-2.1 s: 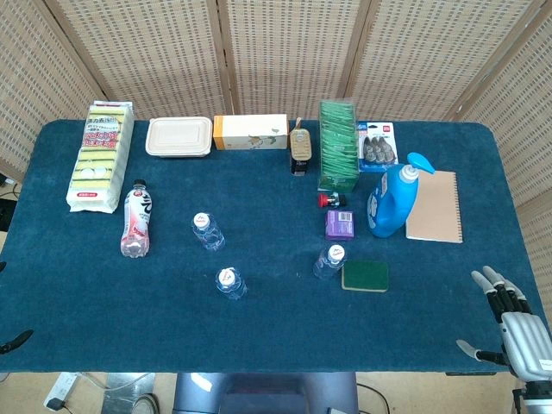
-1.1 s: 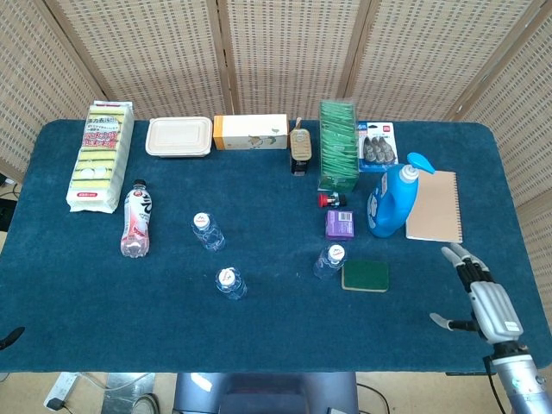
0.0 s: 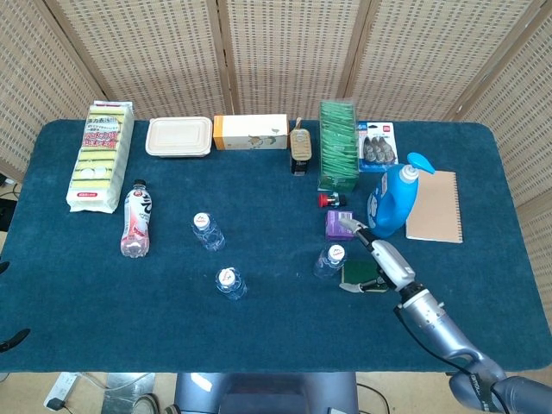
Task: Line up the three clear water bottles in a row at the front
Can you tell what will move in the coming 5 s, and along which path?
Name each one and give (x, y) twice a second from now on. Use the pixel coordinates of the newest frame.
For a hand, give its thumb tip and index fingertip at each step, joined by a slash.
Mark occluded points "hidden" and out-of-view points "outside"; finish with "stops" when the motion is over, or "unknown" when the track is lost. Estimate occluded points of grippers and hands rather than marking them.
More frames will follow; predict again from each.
clear water bottle: (329, 261) (330, 264) (330, 272) (328, 278) stops
left robot hand: (30, 329)/(9, 263) (30, 331)/(9, 263) (29, 332)/(8, 264) (28, 332)/(8, 264) (31, 334)/(13, 265) (54, 333)/(45, 264) (104, 331)/(107, 261) (152, 328)/(159, 259) (190, 324)/(200, 257) (226, 318)/(236, 253) (236, 299)/(241, 269)
right robot hand: (340, 285)/(340, 220) (326, 279)/(324, 234) (322, 282)/(320, 258) (322, 289)/(317, 254) (335, 299)/(327, 241) (385, 317)/(383, 248) (438, 335)/(449, 264) (450, 344)/(465, 272) (453, 346)/(469, 273) (457, 347)/(474, 273) (458, 347)/(475, 273)

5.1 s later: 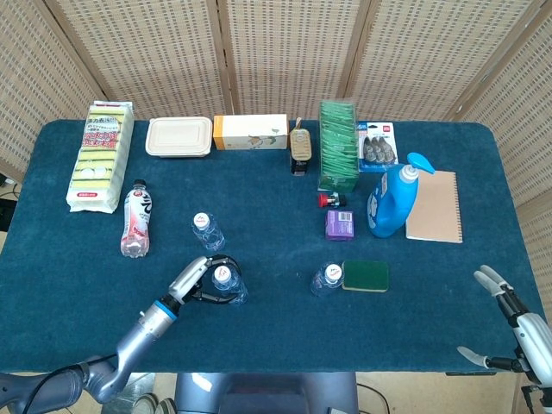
clear water bottle: (229, 284) (238, 279) (270, 280) (280, 278) (283, 279) stops
left robot hand: (237, 295)/(241, 273) (246, 292)/(250, 270) (277, 294)/(283, 273) (287, 293)/(293, 271) (288, 293)/(298, 255) (287, 295)/(301, 241) (277, 300)/(294, 238) (218, 274)/(221, 205) (162, 244)/(152, 192) (169, 242)/(157, 196) (204, 250)/(194, 199)
right robot hand: (458, 348)/(474, 273) (456, 348)/(471, 273) (455, 346)/(471, 272) (456, 347)/(472, 272) (458, 347)/(475, 272) (461, 344)/(480, 271) (468, 333)/(489, 264) (463, 338)/(482, 267) (458, 341)/(474, 270) (454, 343)/(468, 272) (453, 344)/(466, 272)

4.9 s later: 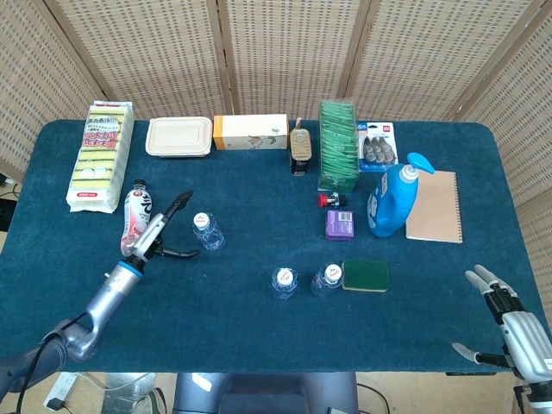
clear water bottle: (208, 232) (209, 233) (208, 238) (209, 260) (220, 286) (233, 288) (237, 285) (236, 283) (234, 285) stops
left robot hand: (200, 252)/(189, 199) (221, 241)/(213, 200) (222, 242)/(228, 225) (221, 271)/(226, 257) (231, 300)/(238, 287) (242, 301)/(249, 287) (248, 298)/(254, 282) (250, 294)/(263, 263) (251, 297)/(259, 248) (249, 303)/(254, 244) (233, 302)/(237, 238)
right robot hand: (453, 344)/(466, 273) (454, 343)/(467, 271) (453, 344)/(466, 271) (451, 344)/(464, 272) (450, 345)/(463, 273) (451, 345)/(463, 273) (449, 346)/(460, 273) (447, 347)/(457, 275) (446, 349)/(456, 276) stops

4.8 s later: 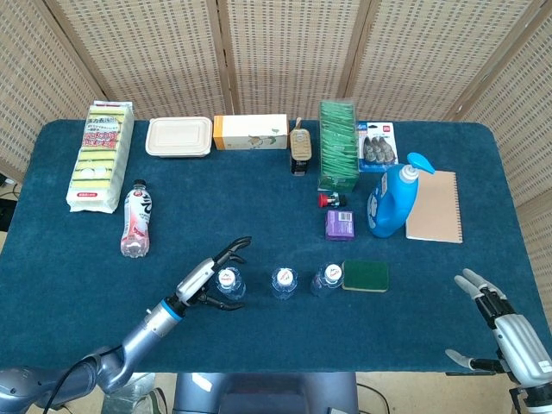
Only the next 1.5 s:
left robot hand: (244, 304)/(250, 242) (216, 298)/(218, 230) (164, 290)/(158, 213) (103, 293)/(88, 223)
right robot hand: (446, 350)/(455, 277) (443, 354)/(451, 280) (441, 357)/(446, 283) (446, 349)/(456, 277)

